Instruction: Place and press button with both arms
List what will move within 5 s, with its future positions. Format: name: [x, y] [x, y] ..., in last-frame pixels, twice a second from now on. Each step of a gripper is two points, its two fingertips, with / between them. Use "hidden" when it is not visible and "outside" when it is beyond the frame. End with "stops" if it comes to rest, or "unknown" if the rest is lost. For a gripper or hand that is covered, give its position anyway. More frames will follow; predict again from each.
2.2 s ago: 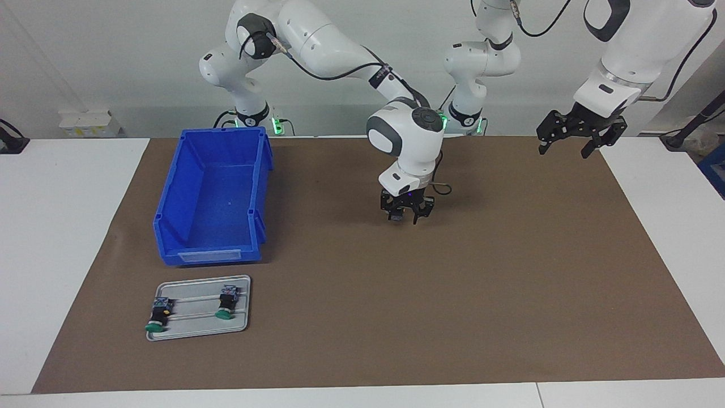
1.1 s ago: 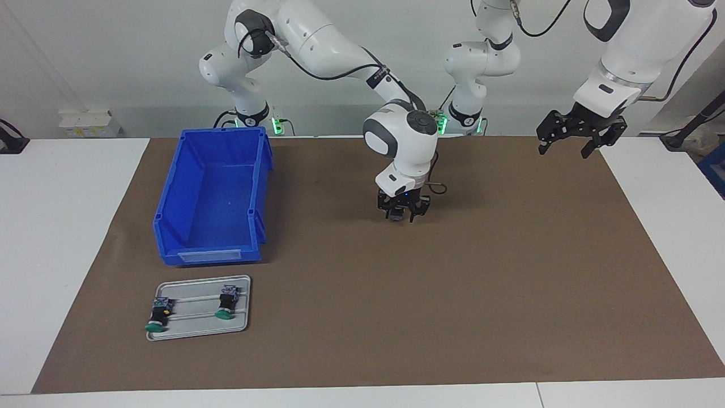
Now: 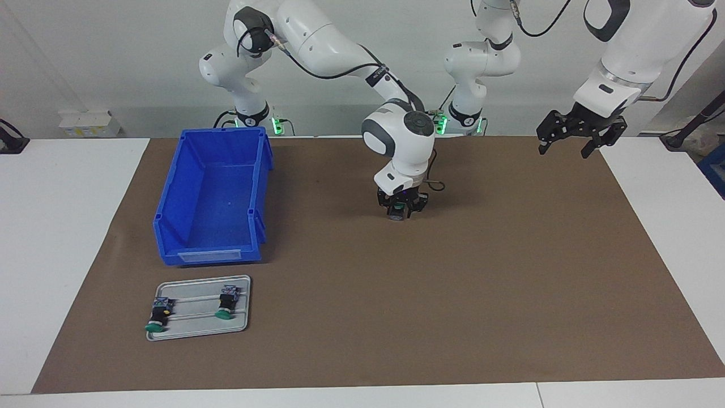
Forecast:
green-capped push button: [398, 213] [398, 213] [398, 213] [398, 213] [388, 214] [336, 208] [262, 211] [196, 222] [209, 227] [223, 232] [225, 232]
robot's right gripper: [389, 213]/[408, 216] [389, 214]/[405, 216] [391, 214]/[404, 216] [391, 214]/[404, 216] [385, 218]/[398, 220] [319, 207]/[335, 209] [224, 216]/[241, 219] [192, 224]/[207, 227] [210, 229]/[224, 231] [220, 235]/[234, 237] [220, 237]/[234, 239]

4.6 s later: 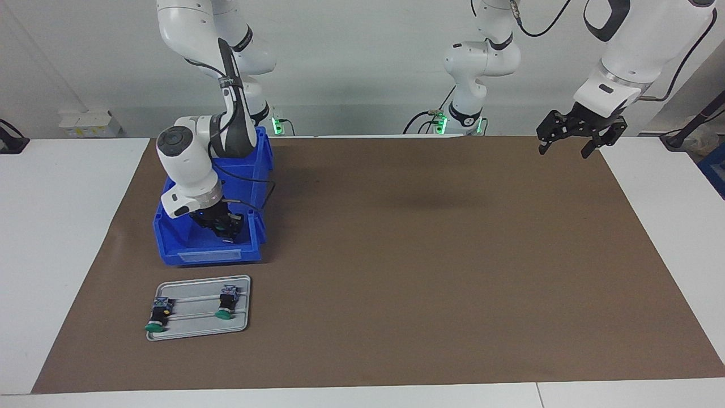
robot's right gripper: [221, 235]/[234, 237] [220, 237]/[234, 239] [217, 236]/[237, 239] [206, 229]/[234, 234] [185, 210]/[215, 216] [160, 185]/[195, 191] [124, 181]/[163, 184] [94, 173]/[136, 173] [100, 178]/[142, 178] [115, 185]/[157, 184] [126, 177]/[170, 177]

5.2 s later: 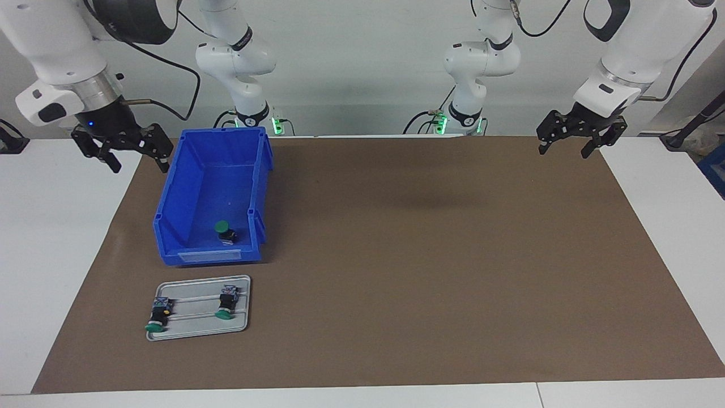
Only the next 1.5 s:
robot's right gripper: [120, 169]/[164, 169] [121, 156]/[166, 156] [130, 159]/[174, 159] [153, 159]/[195, 159]

